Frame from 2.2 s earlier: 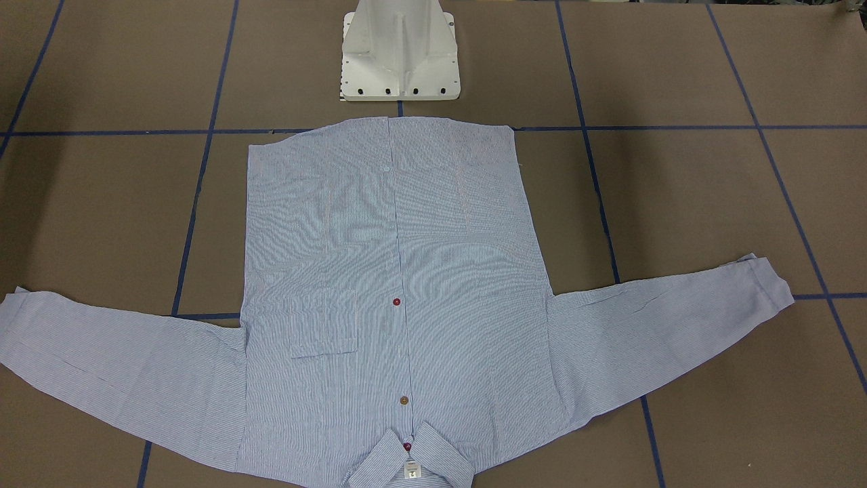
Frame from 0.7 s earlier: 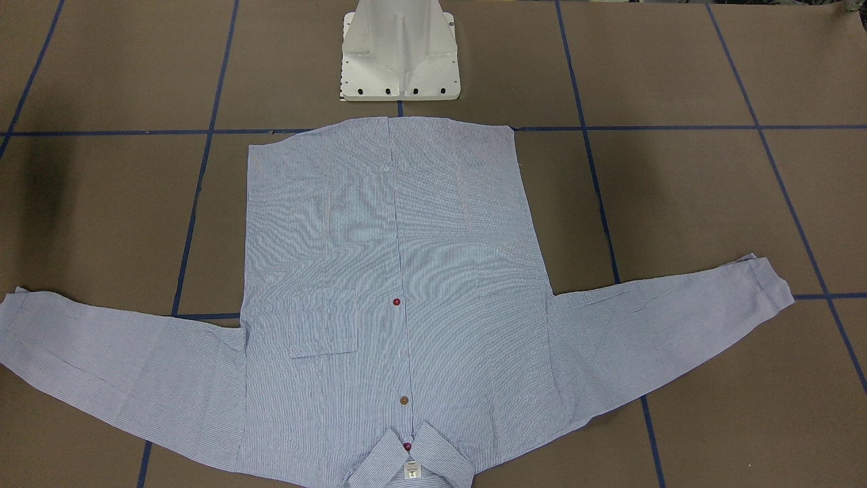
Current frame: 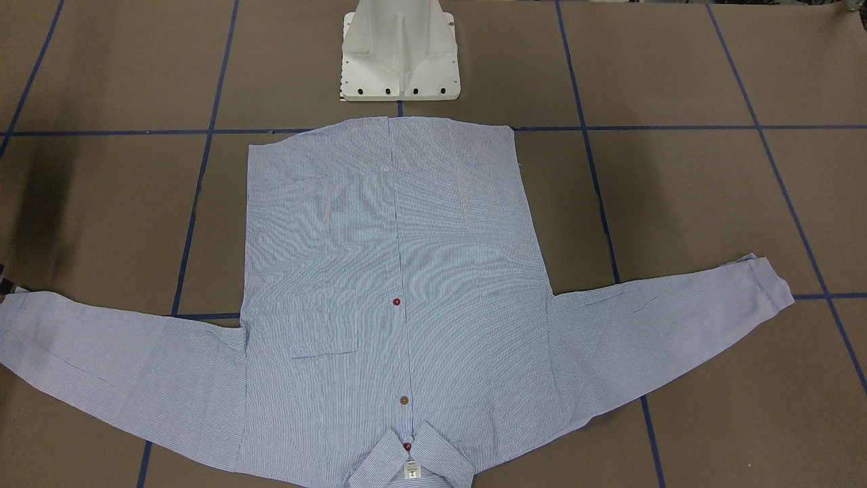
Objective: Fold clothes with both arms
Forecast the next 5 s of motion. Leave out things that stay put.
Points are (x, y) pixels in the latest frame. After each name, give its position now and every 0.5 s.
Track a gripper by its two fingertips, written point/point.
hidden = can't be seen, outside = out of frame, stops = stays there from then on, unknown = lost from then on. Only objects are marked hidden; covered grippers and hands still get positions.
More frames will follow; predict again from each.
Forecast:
robot's right gripper: (6, 290)/outside (43, 289)/outside (41, 289)/outside (30, 289)/outside (24, 294)/outside (25, 301)/outside (23, 302)/outside (20, 302)/outside (19, 301)/outside (16, 301)/outside (9, 304)/(9, 304)

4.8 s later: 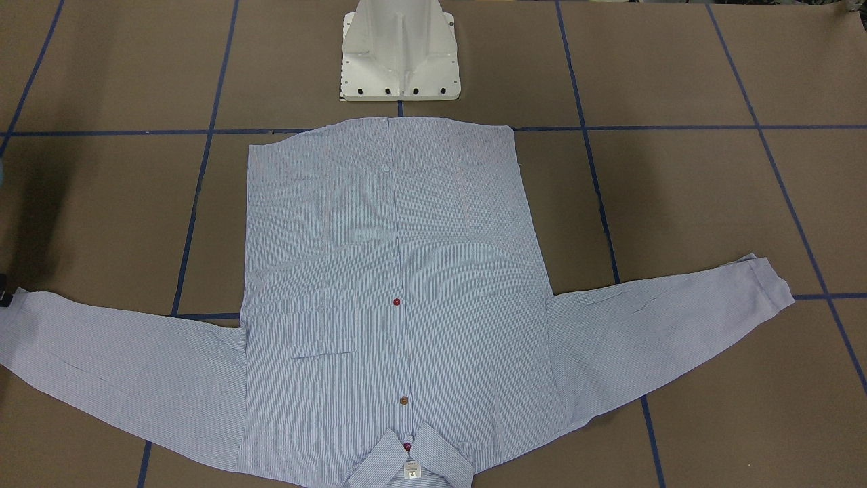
light blue striped shirt: (390, 320) (390, 320) (390, 320) (390, 320) (404, 318) (420, 315) (433, 313) stops
robot's left gripper: outside outside outside outside outside outside outside outside outside outside outside/(862, 253)
robot's right gripper: (9, 302)/(8, 302) (8, 306)/(8, 306) outside (57, 306)/(57, 306) (237, 302)/(237, 302) (382, 310)/(381, 310) (449, 318)/(449, 318) (473, 316)/(473, 316) (488, 321)/(487, 321) (507, 308)/(486, 316) (522, 294)/(470, 308)

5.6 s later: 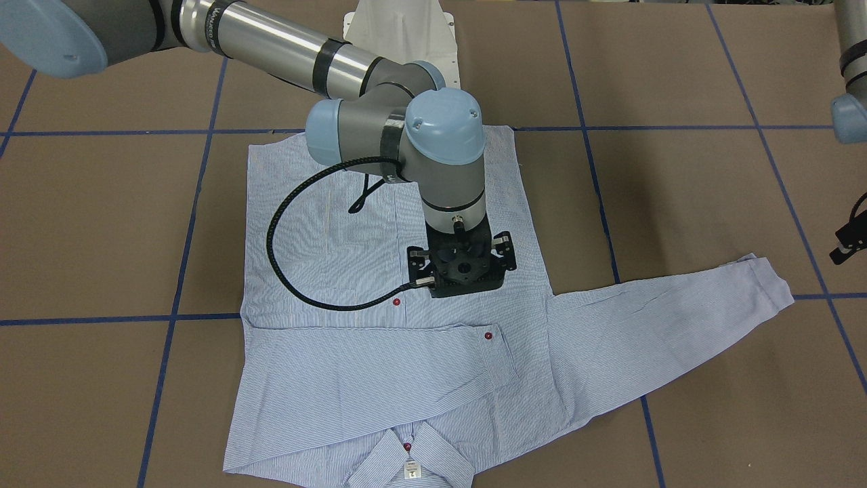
light blue striped shirt: (433, 313) (433, 313) (433, 313) (433, 313) (434, 313) (435, 313) (436, 313) (435, 313) (427, 312) (417, 310) (406, 308)
robot's left gripper: (857, 263)/(813, 265) (818, 273)/(781, 280) (793, 276)/(760, 281) (786, 276)/(757, 280) (785, 276)/(761, 279) (779, 277)/(766, 280) (769, 279)/(768, 279) (757, 278)/(757, 278) (715, 281)/(715, 282) (608, 273)/(608, 274) (495, 278)/(494, 278)
robot's right gripper: (451, 282)/(392, 287) (350, 266)/(288, 272) (315, 268)/(252, 272) (311, 268)/(248, 272) (301, 265)/(238, 268) (298, 264)/(236, 268) (288, 262)/(226, 266) (245, 260)/(183, 265) (178, 263)/(113, 270) (150, 262)/(85, 271) (107, 259)/(41, 271)

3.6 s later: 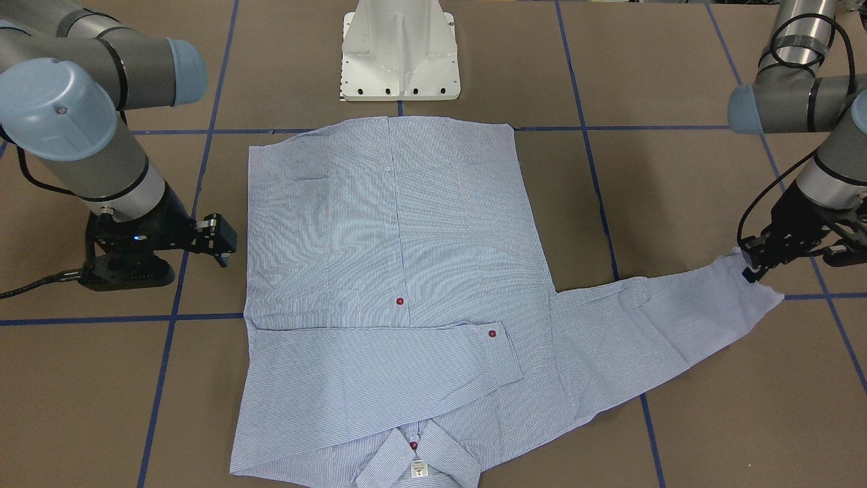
light blue striped shirt: (435, 313) (424, 311) (414, 310) (403, 308) stops
robot's left gripper: (750, 279)/(749, 279) (693, 280)/(693, 280) (570, 274)/(569, 275) (478, 275)/(477, 275) (436, 258)/(435, 258) (418, 280)/(417, 280) (388, 276)/(387, 276) (345, 269)/(344, 269) (322, 271)/(319, 271) (333, 266)/(290, 261) (404, 261)/(359, 259)
robot's right gripper: (224, 262)/(161, 267) (166, 262)/(102, 271) (140, 262)/(74, 271) (103, 258)/(37, 270) (97, 258)/(31, 270) (96, 258)/(29, 269) (95, 259)/(29, 270) (96, 263)/(30, 272) (97, 264)/(31, 273) (101, 262)/(36, 272) (135, 244)/(76, 254)

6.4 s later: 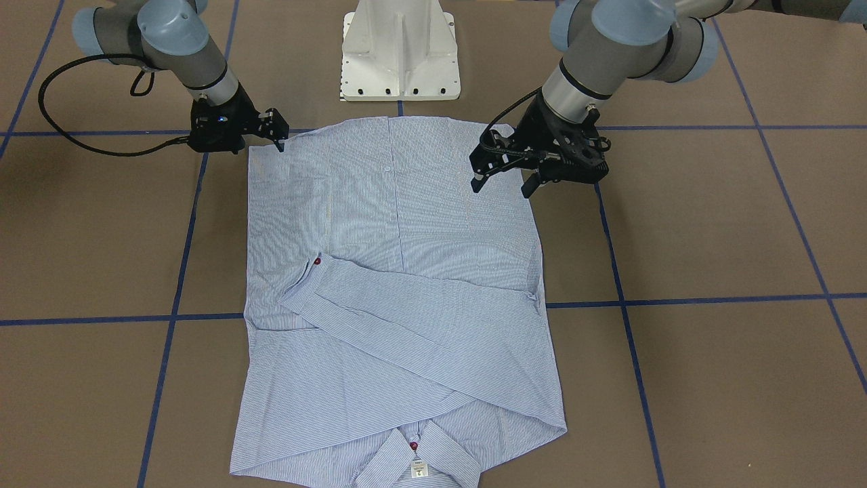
robot's left gripper: (521, 196)/(475, 190) (521, 198)/(475, 192) (520, 198)/(476, 192) (520, 198)/(477, 193) (520, 200)/(478, 196) (529, 200)/(486, 197) (549, 185)/(508, 186) (527, 154)/(490, 160) (516, 135)/(480, 143) (518, 135)/(484, 143) (513, 135)/(490, 141)
robot's right gripper: (281, 150)/(239, 153) (278, 152)/(239, 153) (273, 156)/(242, 156) (268, 156)/(249, 156) (259, 156)/(258, 156) (264, 150)/(263, 150) stops

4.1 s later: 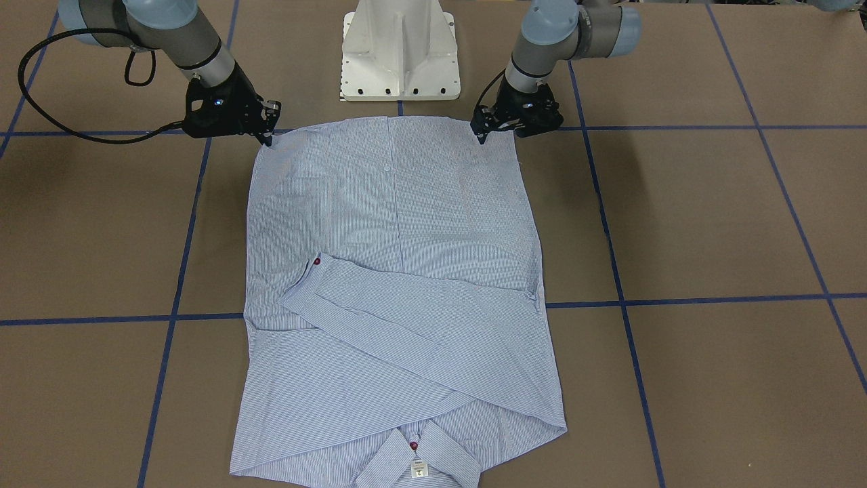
light blue striped shirt: (397, 308) (397, 308) (397, 308) (397, 308) (397, 308) (395, 305) (392, 300) (389, 294) (387, 279) (385, 249) (384, 219)
robot's left gripper: (516, 134)/(481, 143) (518, 135)/(485, 143) (512, 134)/(491, 140) (509, 131)/(496, 135) (510, 131)/(497, 135) (510, 132)/(498, 136) (504, 133)/(502, 133) (493, 115)/(492, 115) (500, 90)/(500, 90) (496, 39)/(495, 39) (497, 54)/(496, 54)
robot's right gripper: (269, 144)/(269, 144) (268, 144)/(267, 145) (265, 145)/(265, 145) (265, 146)/(264, 146) (264, 147)/(263, 147) (263, 147)/(262, 147) (262, 148)/(261, 148) (248, 140)/(247, 140) (231, 100)/(230, 100) (235, 56)/(235, 56) (238, 83)/(237, 83)

